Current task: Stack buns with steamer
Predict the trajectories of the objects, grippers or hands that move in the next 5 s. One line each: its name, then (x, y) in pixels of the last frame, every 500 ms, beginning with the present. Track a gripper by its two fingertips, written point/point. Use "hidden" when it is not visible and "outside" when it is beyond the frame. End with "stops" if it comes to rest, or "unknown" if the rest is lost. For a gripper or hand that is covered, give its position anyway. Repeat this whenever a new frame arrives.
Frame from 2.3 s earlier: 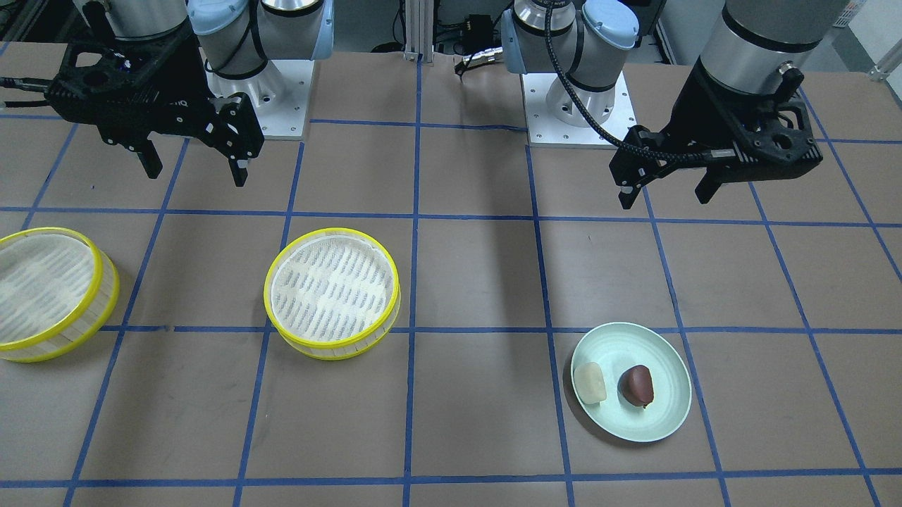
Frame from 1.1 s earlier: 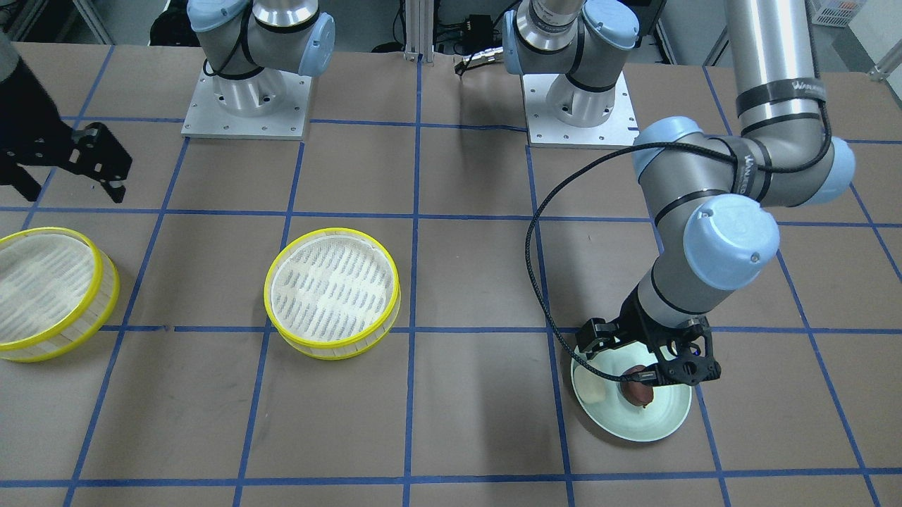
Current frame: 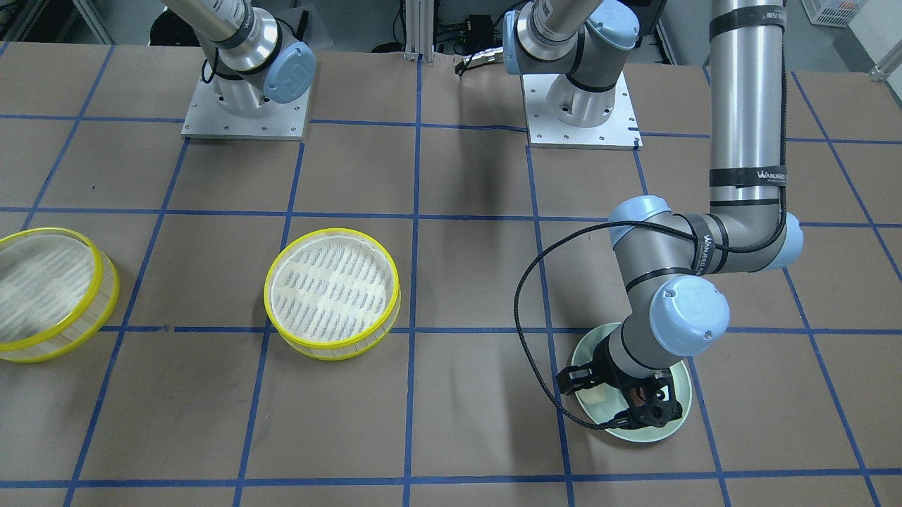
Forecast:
white bun: (592, 382) (570, 375) (548, 369) (484, 344) (381, 300) (334, 288) (330, 294) hidden hidden hidden hidden
yellow-rimmed steamer tray: (42, 293) (41, 292) (40, 291) (55, 289) (85, 286) (123, 281) (180, 274) (249, 268) (302, 265) (313, 269) (323, 274)
robot's left gripper: (608, 380)/(565, 390) (584, 384)/(572, 387) (575, 379)/(569, 380) (455, 318)/(451, 318) (357, 273)/(352, 273) (354, 266)/(315, 267) (393, 276)/(336, 277) (523, 295)/(461, 296) (654, 334)/(595, 339) (672, 381)/(617, 387) (644, 367)/(594, 373)
robot's right gripper: outside outside outside outside (5, 294)/outside (52, 294)/(45, 295) (99, 281)/(93, 282) (169, 269)/(163, 269) (245, 262)/(239, 262) (259, 266)/(254, 267) (260, 274)/(255, 274)

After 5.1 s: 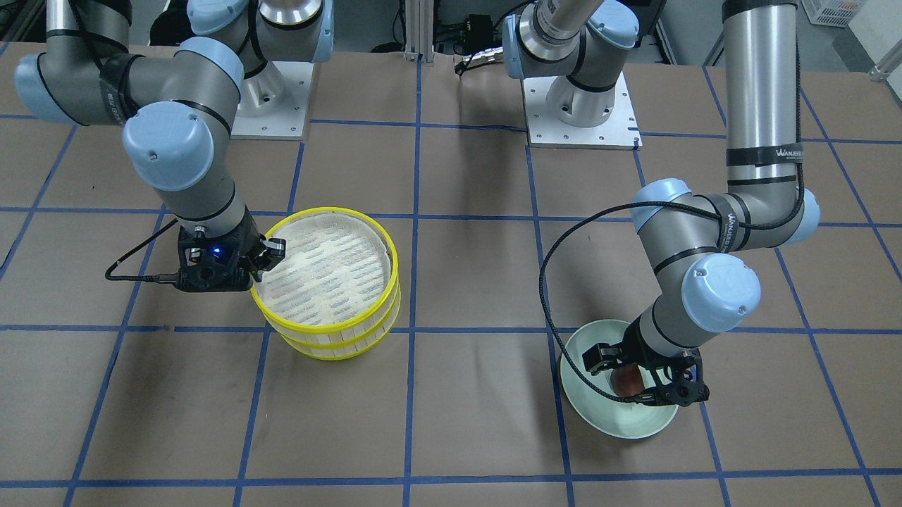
brown bun: (627, 382) (631, 379) (635, 376) (621, 346) (557, 294) (456, 262) (383, 263) (362, 264) (367, 264) stops
robot's left gripper: (641, 366)/(593, 371) (629, 372)/(603, 375) (626, 376)/(621, 377) (628, 336)/(624, 337) (557, 279)/(553, 280) (437, 243)/(432, 243) (355, 245)/(350, 246) (365, 251)/(330, 256) (411, 250)/(353, 256) (567, 229)/(498, 229) (663, 207)/(589, 207)
robot's right gripper: (260, 275)/(255, 275) (260, 276)/(255, 276) (263, 276)/(258, 276) (265, 277)/(254, 278) (267, 264)/(213, 265) (233, 197)/(157, 197) (213, 132)/(126, 132) (217, 131)/(132, 132) stops

